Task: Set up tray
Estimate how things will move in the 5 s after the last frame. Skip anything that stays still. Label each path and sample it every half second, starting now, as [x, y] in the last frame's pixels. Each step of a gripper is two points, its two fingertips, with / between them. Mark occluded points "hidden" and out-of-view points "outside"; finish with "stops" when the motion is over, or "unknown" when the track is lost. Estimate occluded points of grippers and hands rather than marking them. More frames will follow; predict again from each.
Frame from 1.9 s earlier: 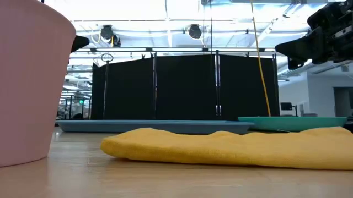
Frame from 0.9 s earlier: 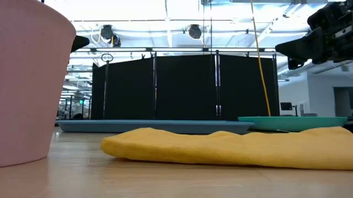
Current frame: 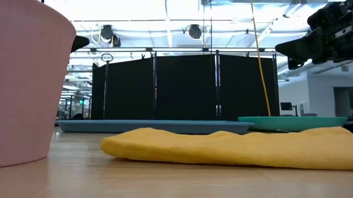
left gripper: [89, 41]/[88, 42] [90, 42]/[89, 43] [90, 41]/[89, 42] [90, 42]/[89, 43] [91, 49]/[89, 50] [91, 54]/[90, 55] stops
right gripper: [276, 48]/[277, 49] [276, 28]/[277, 29] [276, 41]/[277, 43] [270, 50]/[270, 52] [267, 70]/[266, 71] [281, 90]/[276, 90] [297, 104]/[291, 102] [305, 113]/[299, 110] [307, 118]/[301, 115] [311, 128]/[305, 122] [309, 129]/[305, 124]

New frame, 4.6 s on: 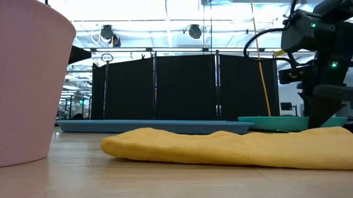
teal plate: [292, 123] [292, 123] [284, 116] [275, 108] [242, 81] [204, 79] [187, 89] [170, 100] [164, 113] [162, 117] [162, 119]
right gripper: [312, 130]/[306, 124] [308, 128]/[305, 124] [295, 117]/[294, 114] [282, 106]/[282, 103] [253, 79]/[253, 76] [217, 78]/[217, 75] [201, 89]/[202, 86] [186, 100]/[186, 97] [183, 117]/[183, 114] [182, 121]/[182, 118] [182, 123]/[181, 120]

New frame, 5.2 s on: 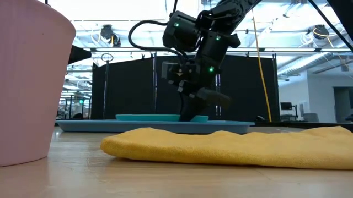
left gripper: [91, 54]/[90, 55] [91, 54]/[90, 55] [91, 54]/[90, 55] [91, 54]/[90, 55] [91, 54]/[90, 55] [91, 54]/[90, 55] [91, 54]/[90, 55] [91, 55]/[90, 56] [92, 60]/[91, 61] [94, 65]/[93, 66] [94, 65]/[93, 67]
right gripper: [183, 124]/[181, 121] [181, 124]/[180, 120] [177, 122]/[173, 117] [171, 113]/[165, 108] [157, 79]/[151, 76] [141, 38]/[137, 36] outside outside outside outside [47, 3]/[49, 9]

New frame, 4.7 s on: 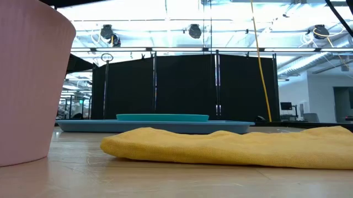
pink cup: [30, 81] [30, 81] [31, 81] [36, 79] [40, 70] [59, 66] [75, 64] [94, 52] [119, 35] [140, 44] [160, 53]
right gripper: [46, 3]/[50, 7] [47, 4]/[49, 11] [38, 15]/[43, 22] [34, 12]/[38, 19] [41, 13]/[46, 19] [61, 18]/[64, 22] [77, 22]/[79, 25] [96, 15]/[97, 17] [122, 5]/[122, 6] [140, 19]/[141, 20] [158, 33]/[159, 33]

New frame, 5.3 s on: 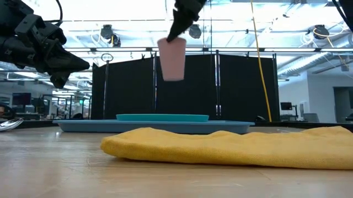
pink cup: [172, 59] [186, 71] [196, 83] [201, 95] [203, 102] [207, 111] stops
right gripper: [168, 41]/[169, 41] [182, 55]/[183, 54] [193, 68]/[193, 67] [197, 79]/[198, 78] [199, 88]/[200, 87] [202, 98]/[203, 97] [202, 97]/[203, 97] [202, 97]/[204, 96] [201, 96]/[204, 96] [198, 86]/[201, 87] [193, 70]/[196, 71]

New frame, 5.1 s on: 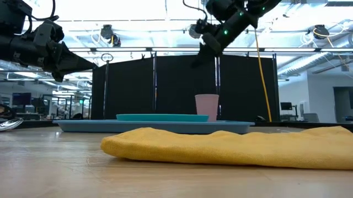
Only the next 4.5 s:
left gripper: [95, 65]/[94, 67] [93, 61]/[92, 62] [83, 63]/[83, 64] [64, 64]/[66, 62] [39, 63]/[45, 57] [14, 60]/[19, 52] [0, 58]/[1, 51] [0, 59]/[0, 52] outside outside
right gripper: [192, 67]/[195, 68] [167, 29]/[170, 31] [155, 36]/[158, 38] [152, 44]/[155, 46] [153, 47]/[155, 49] [153, 48]/[155, 49] [152, 46]/[154, 48] [152, 45]/[155, 47] stops

